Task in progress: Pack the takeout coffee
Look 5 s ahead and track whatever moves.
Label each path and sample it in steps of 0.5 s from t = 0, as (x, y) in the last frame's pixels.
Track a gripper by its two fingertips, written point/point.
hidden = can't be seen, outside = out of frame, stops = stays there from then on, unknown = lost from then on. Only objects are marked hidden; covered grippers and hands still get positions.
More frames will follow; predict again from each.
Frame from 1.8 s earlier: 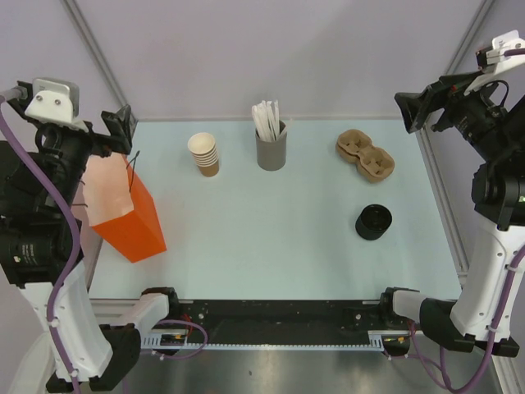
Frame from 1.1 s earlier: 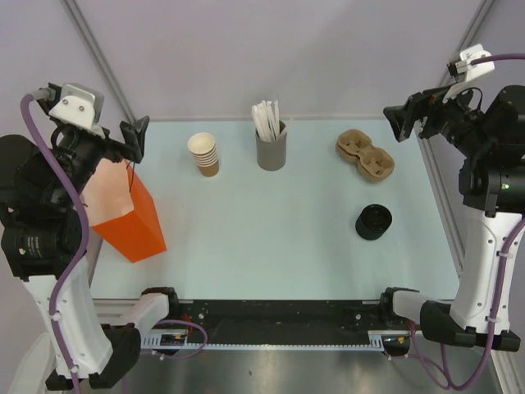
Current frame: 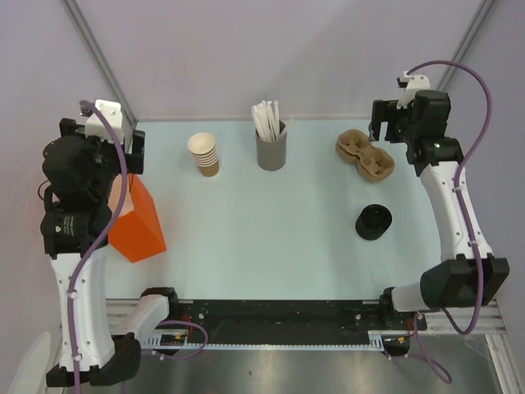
robot's left gripper: (92, 136)/(135, 142) (97, 143)/(138, 149) (100, 148)/(140, 152) (103, 148)/(143, 153) (106, 148)/(145, 152) (108, 149)/(147, 154) (110, 151)/(148, 156) (111, 151)/(149, 156) stops
robot's right gripper: (371, 127)/(402, 124) (364, 132)/(390, 137) (360, 142)/(379, 150) (358, 152)/(374, 160) (360, 149)/(373, 156) (363, 148)/(371, 150) (356, 137)/(364, 138) (350, 140)/(365, 140) (355, 142)/(369, 142) (356, 143)/(367, 143) (358, 144)/(363, 145)

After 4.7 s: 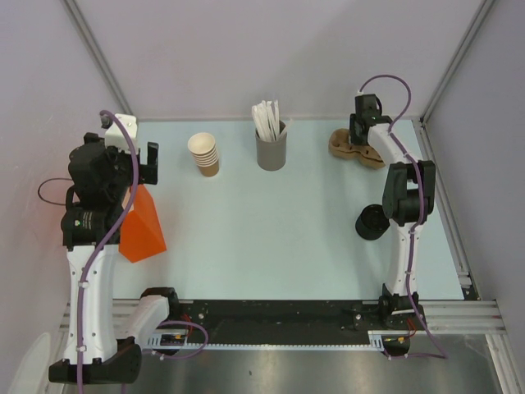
brown pulp cup carrier: (358, 147) (358, 147) (358, 145) (359, 141) (348, 136) (349, 137) (347, 139) (347, 140) (346, 140) (355, 130) (379, 107)
robot's right gripper: (356, 143)/(366, 144) (358, 144)/(363, 145) (360, 141)/(364, 141) (360, 134)/(364, 134) (349, 132)/(352, 132) (348, 133)/(352, 133) (343, 138)/(355, 138) (341, 144)/(354, 144) (344, 144)/(351, 144) (349, 141)/(356, 140) (380, 101)/(388, 102)

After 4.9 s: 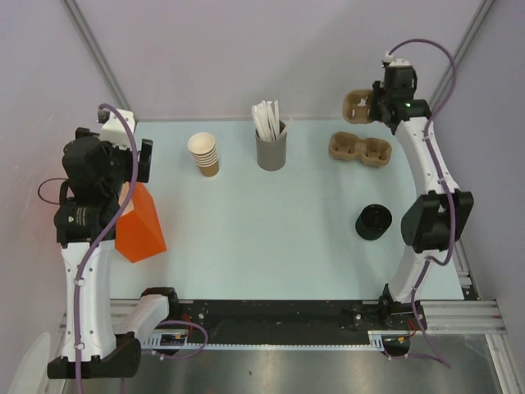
orange paper bag: (125, 207) (125, 207) (132, 206) (158, 204) (201, 203) (256, 209) (261, 209) stops
brown pulp cup carrier: (377, 108) (384, 106) (386, 109) (386, 112) (389, 111) (390, 108) (381, 102) (348, 100) (298, 119) (271, 154) (265, 173)
robot's left gripper: (100, 150)/(140, 156) (115, 156)/(147, 163) (138, 159)/(138, 159) (177, 161)/(177, 161) (241, 173)/(241, 173) (288, 184)/(288, 184) (299, 173)/(308, 204) (229, 125)/(253, 154) (193, 137)/(220, 154) (211, 144)/(231, 160) (216, 148)/(228, 158)
robot's right gripper: (372, 113)/(379, 113) (381, 106)/(388, 106) (380, 111)/(388, 111) (378, 114)/(386, 114) (381, 114)/(389, 114) (383, 110)/(391, 110) (380, 108)/(388, 108) (345, 98)/(352, 97) (271, 134)/(276, 130) (260, 163)/(264, 158) (257, 186)/(260, 181)

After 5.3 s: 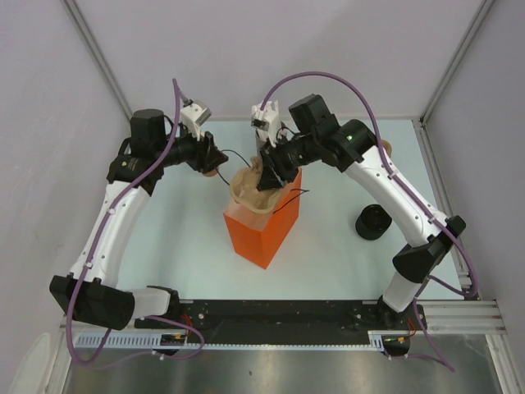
brown pulp cup carrier: (264, 178) (263, 178) (265, 183) (263, 191) (262, 192) (263, 195) (264, 195) (265, 194) (265, 194) (263, 194) (261, 198)
robot's left gripper: (217, 149)/(227, 157) (220, 150)/(227, 157) (223, 151)/(229, 157) (226, 153)/(231, 158) (227, 156)/(231, 159) (230, 158)/(230, 158) (230, 161)/(230, 161) (221, 152)/(221, 152) (227, 154)/(227, 154) (228, 155)/(228, 155) (224, 158)/(224, 158)
robot's right gripper: (258, 188)/(261, 183) (258, 188)/(262, 183) (261, 188)/(265, 184) (261, 195)/(265, 190) (261, 196)/(265, 191) (262, 198)/(266, 193) (265, 197)/(268, 192) (267, 199)/(271, 195) stops

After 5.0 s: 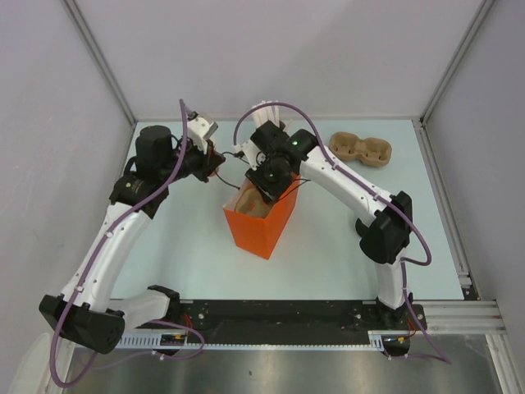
orange paper bag: (262, 204) (262, 204) (263, 204) (263, 204) (263, 203) (263, 200) (263, 189) (272, 197) stops
brown pulp cup carrier: (261, 198) (261, 200) (262, 205) (262, 208) (263, 207) (263, 206) (263, 194) (272, 202) stops
robot's left gripper: (224, 158)/(224, 158) (222, 157)/(222, 157) (223, 156)/(223, 156) (225, 157)/(225, 157) (227, 156)/(227, 156) (229, 149)/(229, 149) (228, 104)/(228, 104) (228, 130)/(242, 142) (229, 122)/(248, 140) (239, 129)/(254, 143) (247, 136)/(247, 136)
robot's right gripper: (267, 202)/(271, 196) (268, 204)/(274, 197) (259, 194)/(271, 179) (288, 154)/(305, 132) (302, 194)/(310, 172) (301, 175)/(301, 175) (300, 153)/(300, 153) (296, 180)/(301, 167) (299, 187)/(307, 161) (297, 199)/(301, 174) (297, 190)/(297, 188)

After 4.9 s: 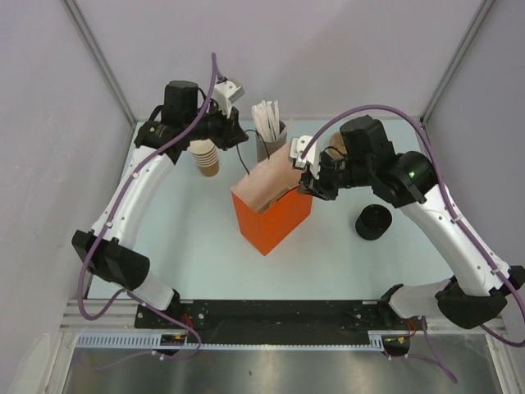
orange paper bag: (272, 199) (267, 194) (275, 197) (281, 207) (284, 209) (286, 211) (286, 214) (286, 218) (285, 215) (274, 193) (251, 183)
brown pulp cup carrier: (272, 204) (266, 197) (268, 199) (271, 207) (275, 209) (277, 209) (277, 209) (278, 212) (277, 210) (265, 194) (249, 186)
robot's left gripper: (246, 135)/(248, 137) (248, 123)/(248, 123) (256, 152)/(256, 152) (262, 172)/(262, 172) (278, 194)/(278, 195) (287, 186)/(287, 186) (299, 209)/(299, 210) (306, 216)/(306, 216) (305, 206)/(305, 206) (272, 171)/(272, 171) (234, 163)/(234, 163)
robot's right gripper: (298, 190)/(298, 184) (294, 198)/(294, 198) (303, 238)/(303, 238) (316, 266)/(316, 266) (320, 267)/(320, 267) (328, 263)/(328, 263) (336, 269)/(336, 269) (341, 272)/(341, 272) (339, 263)/(339, 263) (318, 222)/(318, 222) (289, 172)/(289, 172)

